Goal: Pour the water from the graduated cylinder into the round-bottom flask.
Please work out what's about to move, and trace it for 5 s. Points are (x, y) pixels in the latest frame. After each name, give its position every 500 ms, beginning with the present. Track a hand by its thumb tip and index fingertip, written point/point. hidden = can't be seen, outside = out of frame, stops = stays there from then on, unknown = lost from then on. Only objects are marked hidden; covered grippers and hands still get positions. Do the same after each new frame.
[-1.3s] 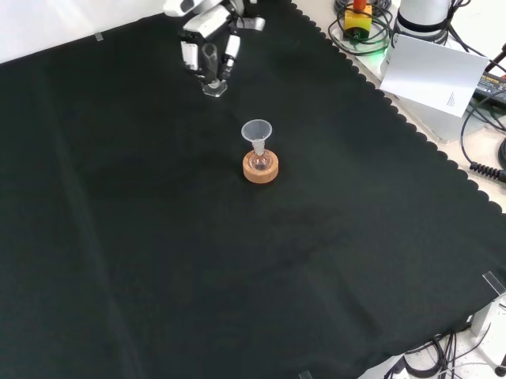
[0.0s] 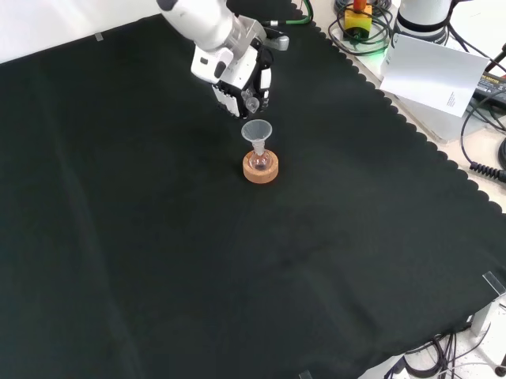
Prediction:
white five-fingered robot hand: (260, 104)/(244, 113) (257, 102)/(241, 111) (255, 100)/(239, 110) (257, 99)/(241, 109) (259, 99)/(244, 109) (258, 96)/(243, 107) (259, 96)/(243, 107) (259, 94)/(243, 105) (257, 92)/(241, 103) (256, 89)/(240, 100) (257, 87)/(241, 98)

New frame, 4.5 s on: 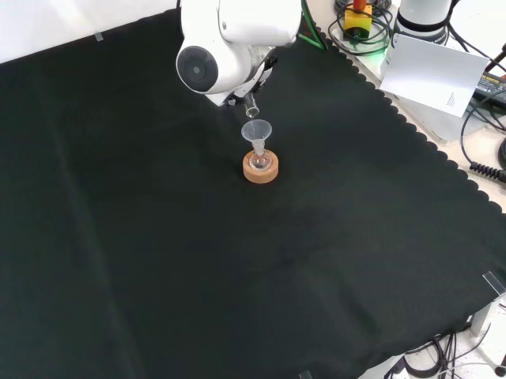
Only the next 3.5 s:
clear graduated cylinder: (247, 92) (247, 90) (249, 91) (249, 91) (251, 94) (250, 95) (234, 81) (219, 74)
white five-fingered robot hand: (256, 89)/(240, 100) (257, 87)/(241, 98) (258, 88)/(242, 99) (259, 88)/(243, 99) (261, 90)/(244, 101) (261, 92)/(244, 103) (246, 82)/(228, 91) (230, 79)/(212, 82)

